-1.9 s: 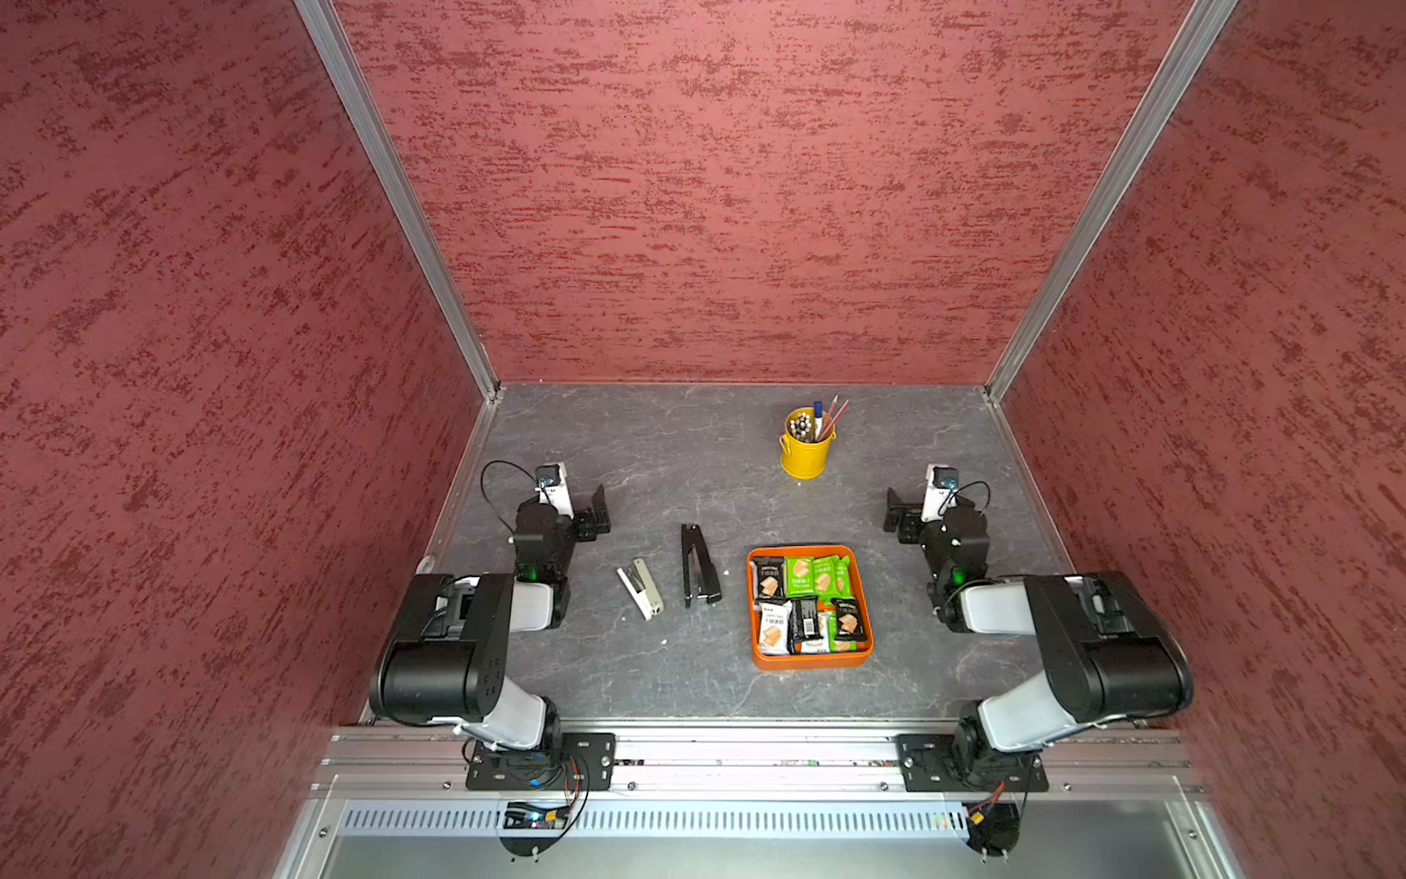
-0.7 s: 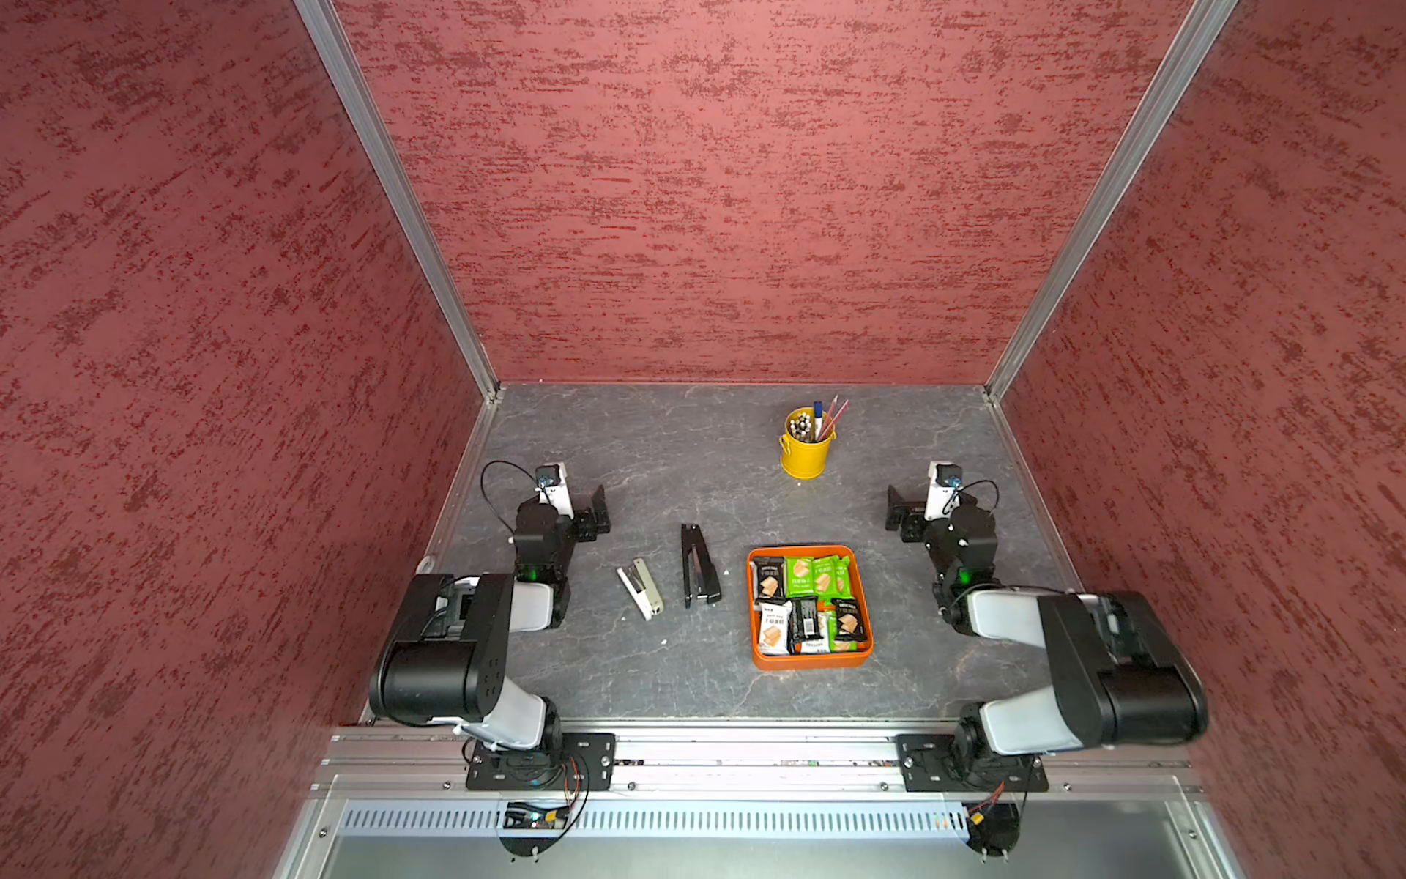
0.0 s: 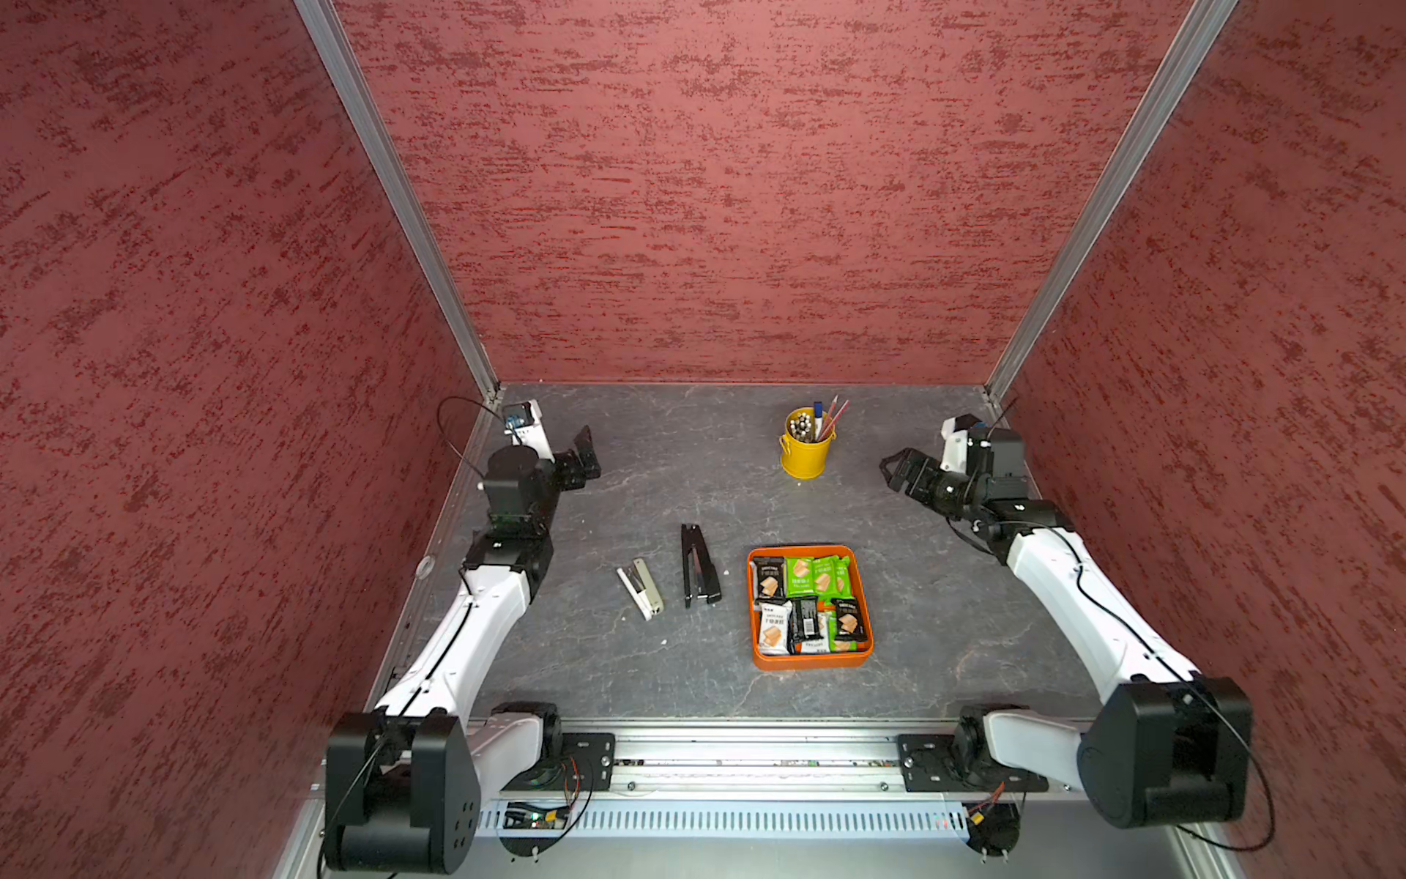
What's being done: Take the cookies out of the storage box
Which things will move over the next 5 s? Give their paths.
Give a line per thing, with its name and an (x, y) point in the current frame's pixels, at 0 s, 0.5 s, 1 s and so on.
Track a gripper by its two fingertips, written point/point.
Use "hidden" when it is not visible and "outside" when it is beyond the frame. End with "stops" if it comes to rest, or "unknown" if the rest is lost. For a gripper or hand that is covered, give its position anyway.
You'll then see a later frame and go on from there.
orange storage box: (808, 607) (808, 607) (808, 607) (801, 594) (793, 581) (787, 571) stops
green cookie packet: (800, 576) (800, 576) (800, 576) (792, 565) (784, 554) stops
green cookie packet: (824, 576) (824, 576) (824, 576) (816, 564) (808, 552) (802, 543) stops
green cookie packet: (841, 576) (841, 576) (841, 576) (833, 564) (824, 552) (817, 543) stops
black cookie packet: (848, 620) (848, 620) (848, 620) (839, 607) (831, 595) (824, 585) stops
robot's left gripper: (532, 440)/(589, 431) (575, 527)/(624, 498) (612, 566)/(658, 534) (633, 570)/(682, 543) (632, 570)/(679, 541) (631, 572)/(677, 541) (640, 553)/(686, 525) (628, 541)/(671, 512) stops
robot's right gripper: (882, 463)/(920, 484) (877, 558)/(906, 570) (853, 598)/(874, 602) (858, 597)/(870, 599) (851, 579)/(853, 579) (829, 545)/(840, 545) (797, 543)/(821, 543) (767, 548)/(797, 548) stops

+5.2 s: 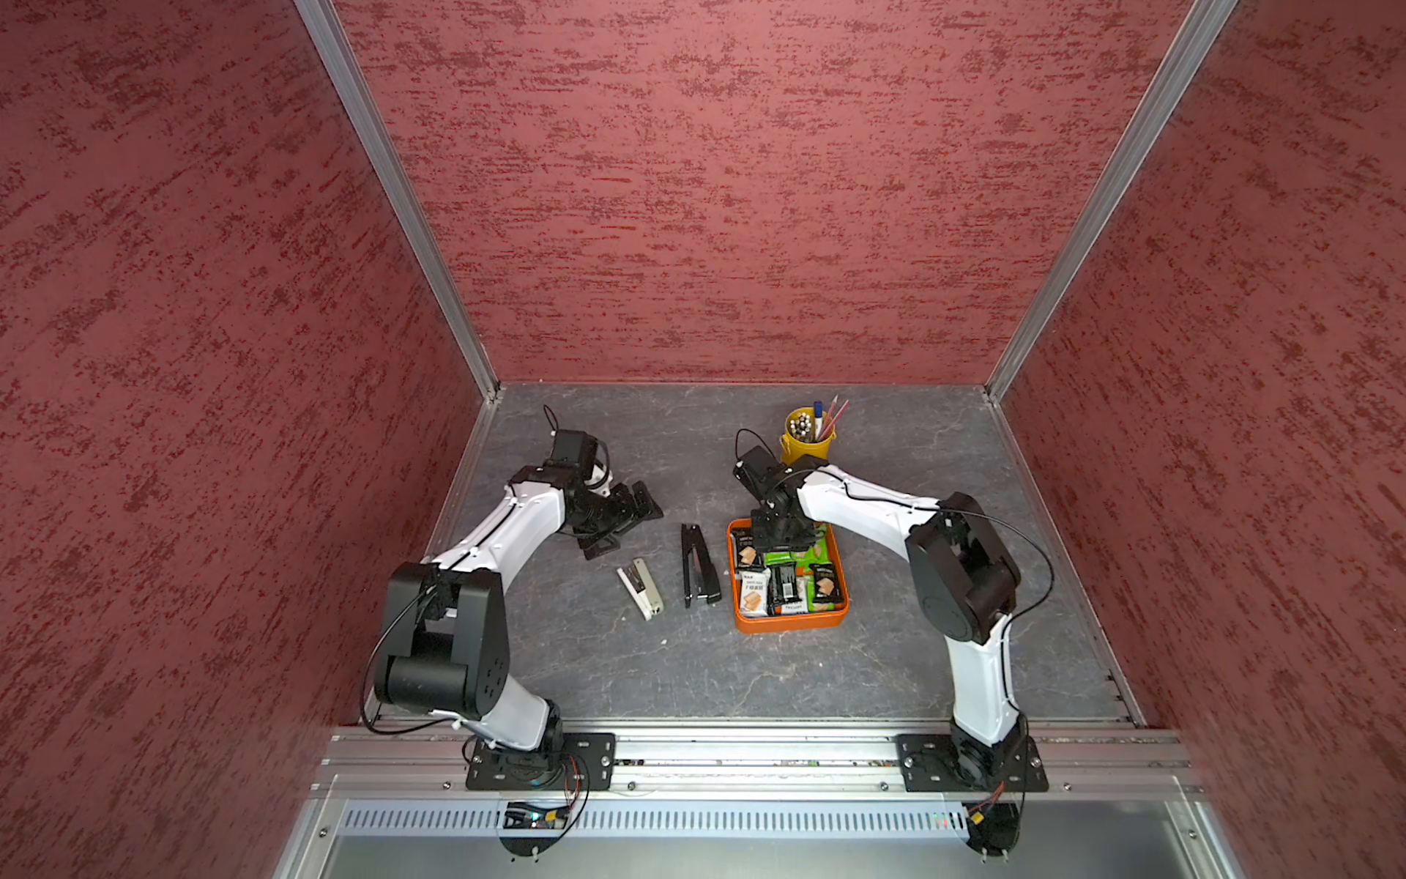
green cookie packet: (778, 547) (800, 549) (834, 542) (851, 530) (863, 517) (868, 512) (868, 512) (868, 512) hidden hidden (868, 512)
robot's left gripper: (620, 544)/(662, 515) (648, 545)/(691, 519) (684, 542)/(729, 517) (683, 543)/(728, 517) (676, 547)/(721, 519) (669, 556)/(714, 527) (669, 556)/(714, 527) (663, 538)/(703, 507) (659, 533)/(699, 504) (652, 541)/(692, 512) (644, 541)/(684, 512)
robot's right gripper: (767, 547)/(788, 546) (783, 539)/(806, 539) (821, 538)/(844, 535) (849, 509)/(871, 508) (859, 502)/(880, 503) (859, 509)/(882, 510) (857, 507)/(888, 509) (857, 510)/(887, 515) (807, 540)/(834, 546) (786, 535)/(808, 540) (793, 540)/(817, 544)

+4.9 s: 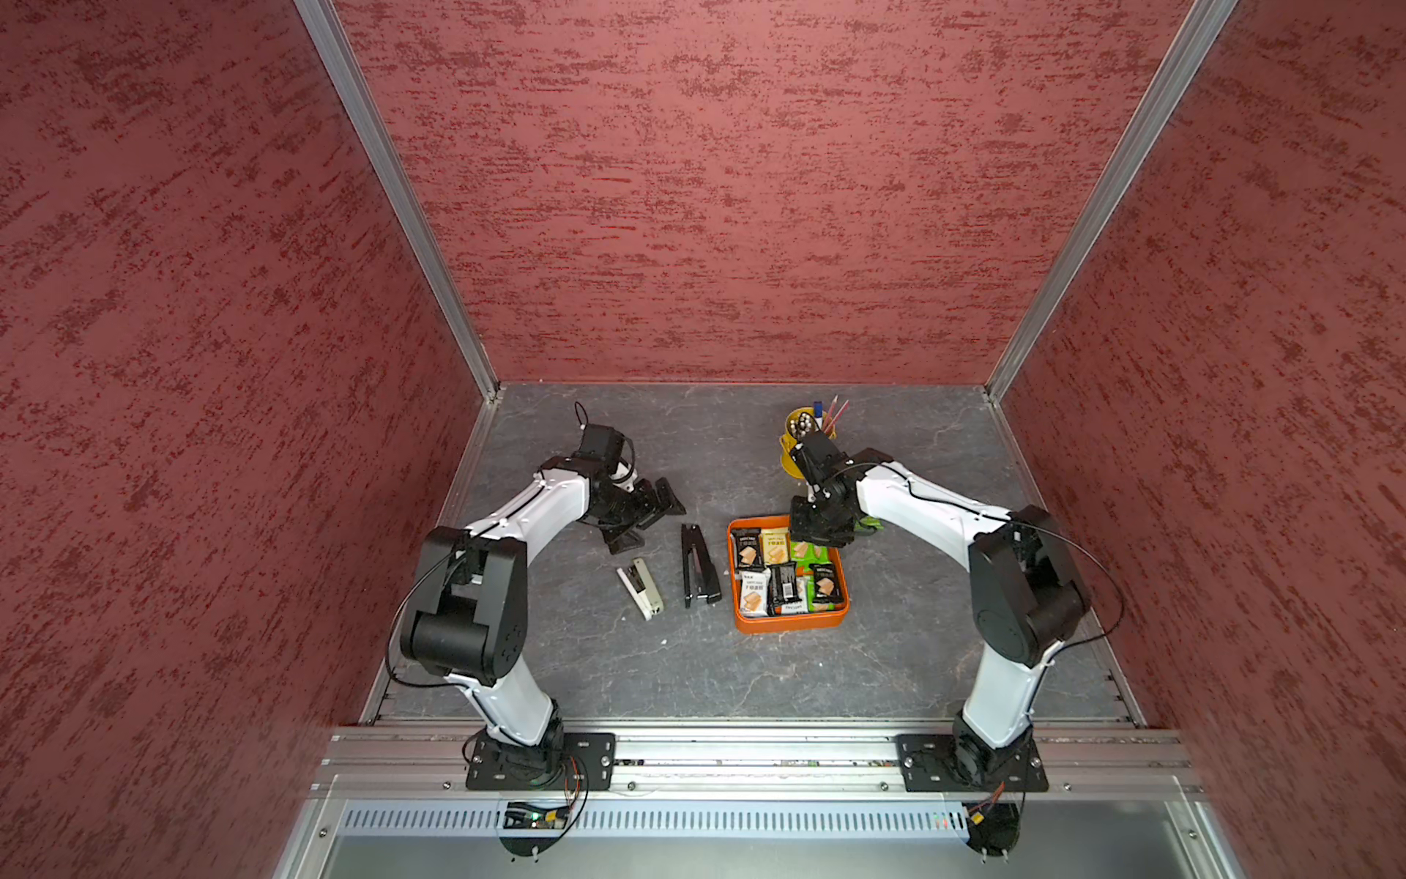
green cookie packet: (802, 543) (802, 545) (802, 547) (802, 549) (804, 554) (817, 552) (855, 525) (884, 516) (894, 508) stops
robot's left gripper: (645, 542)/(684, 512) (643, 541)/(682, 511) (641, 540)/(681, 510) (641, 540)/(681, 510) (643, 541)/(682, 511) (664, 539)/(706, 513) stops
robot's right gripper: (793, 538)/(817, 542) (792, 543)/(817, 547) (788, 544)/(807, 547) (792, 544)/(801, 545) (795, 543)/(804, 545) (812, 541)/(820, 542) (844, 513)/(853, 514) (886, 504)/(895, 508) (889, 495)/(897, 498) (892, 498)/(901, 502) (893, 499)/(913, 507)

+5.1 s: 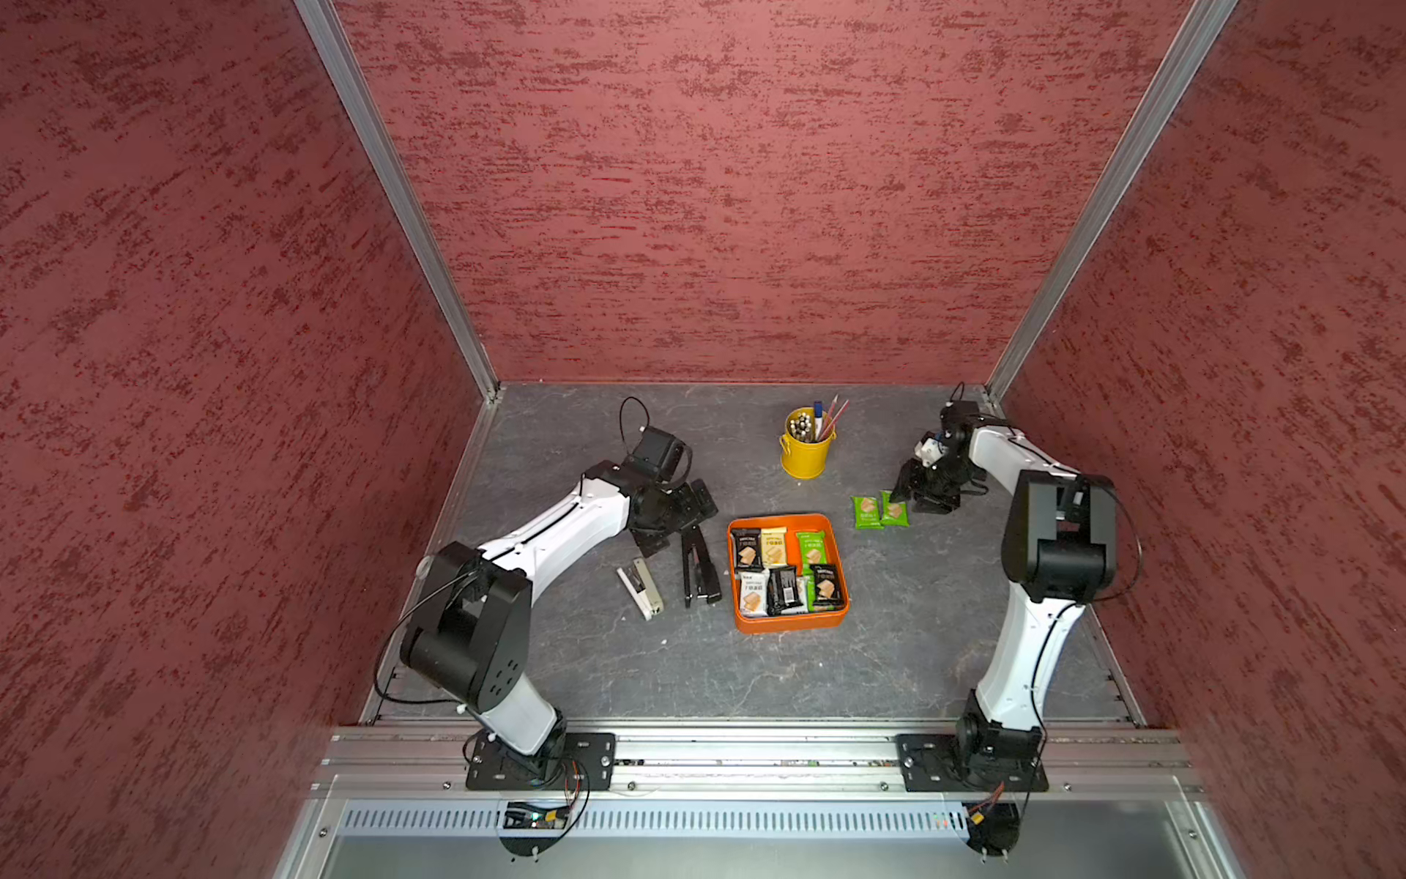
robot's left gripper: (670, 542)/(715, 514) (667, 540)/(711, 513) (661, 536)/(706, 511) (659, 538)/(703, 514) (642, 549)/(685, 523) stops
robot's right gripper: (894, 499)/(917, 509) (908, 493)/(940, 505) (858, 522)/(893, 529) (796, 555)/(832, 557) (789, 546)/(824, 547) (785, 550)/(818, 550) (773, 544)/(804, 547) (783, 541)/(816, 543) (786, 552)/(819, 552) stops

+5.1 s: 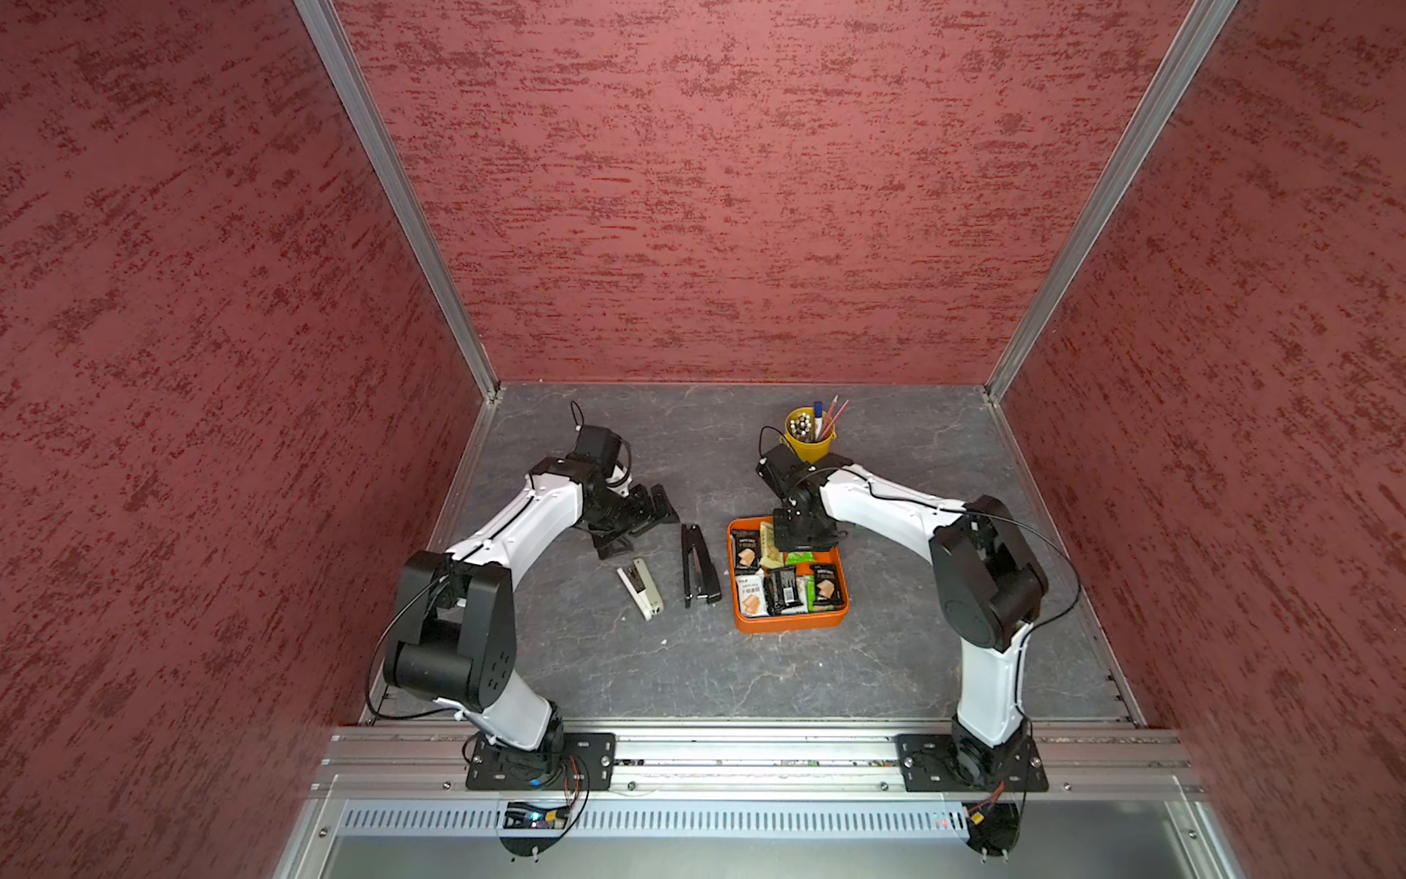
green cookie packet: (800, 552) (822, 546) (844, 540) (870, 538) (868, 556) (868, 556) hidden (868, 556) stops
robot's left gripper: (634, 547)/(678, 520) (642, 544)/(686, 518) (665, 533)/(710, 514) (665, 525)/(710, 502) (667, 523)/(711, 498) (667, 524)/(711, 499) (666, 539)/(709, 515) (658, 550)/(702, 526) (645, 552)/(688, 527) stops
robot's right gripper: (790, 546)/(811, 546) (787, 532)/(810, 534) (828, 533)/(851, 535) (862, 533)/(884, 535) (859, 553)/(880, 554) (853, 547)/(885, 550) (829, 553)/(862, 560) (795, 583)/(829, 587) (802, 580)/(830, 584) (799, 581)/(825, 583) (788, 569)/(813, 573)

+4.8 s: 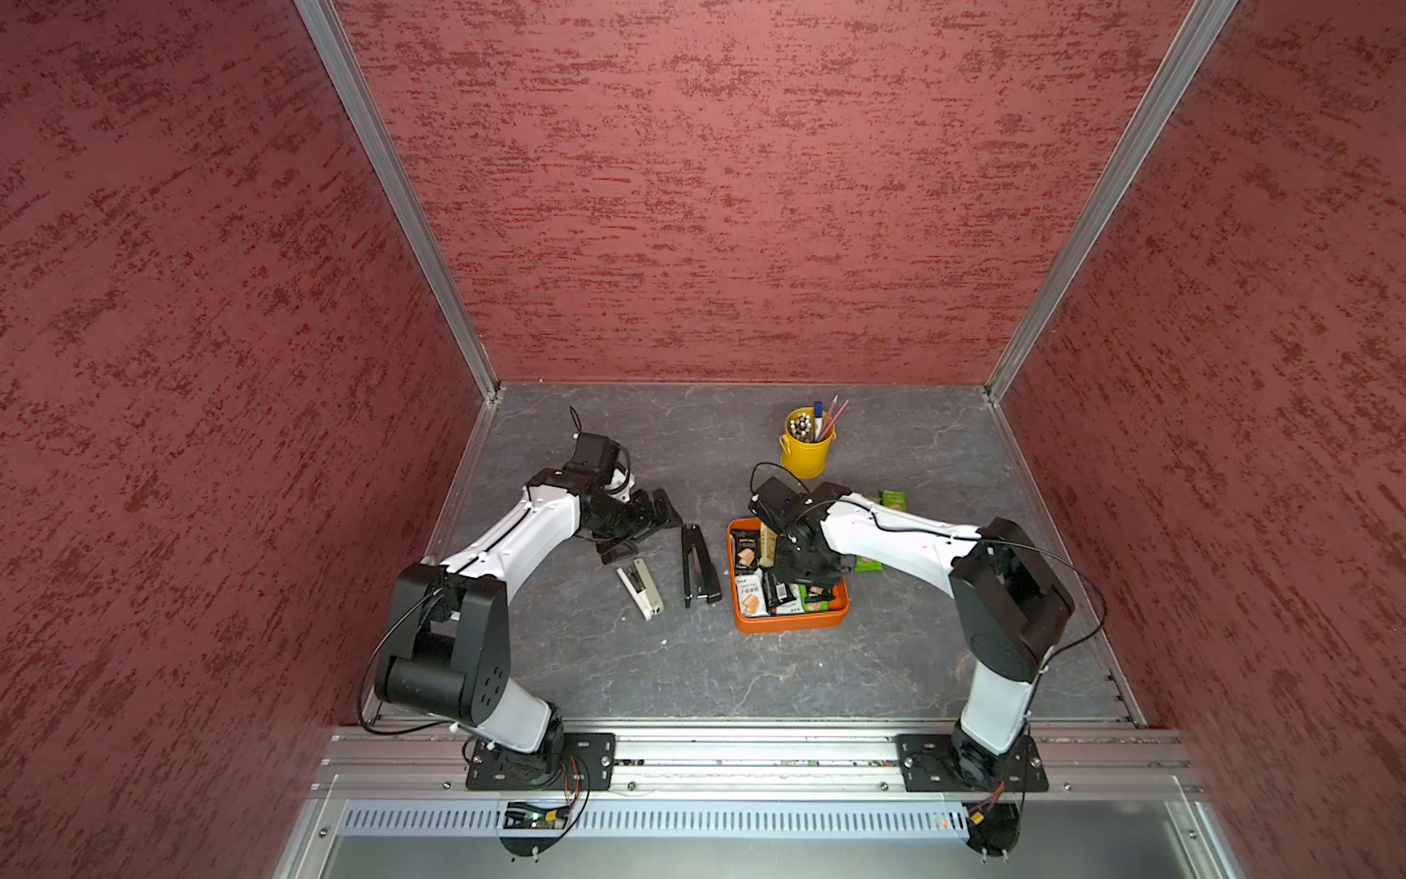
black cookie packet: (817, 585) (815, 582) (817, 582) (815, 581) (811, 578) (808, 576) (817, 574) (815, 573) (815, 572) (815, 571) (828, 554)
robot's right gripper: (790, 577)/(815, 581) (793, 569)/(824, 572) (795, 580)/(830, 580) (797, 576)/(831, 576) (788, 568)/(816, 570) (787, 565)/(821, 566) (792, 567)/(823, 567) (800, 565)/(818, 565) (813, 563)/(821, 563) (810, 555)/(818, 555) (825, 532)/(833, 533)

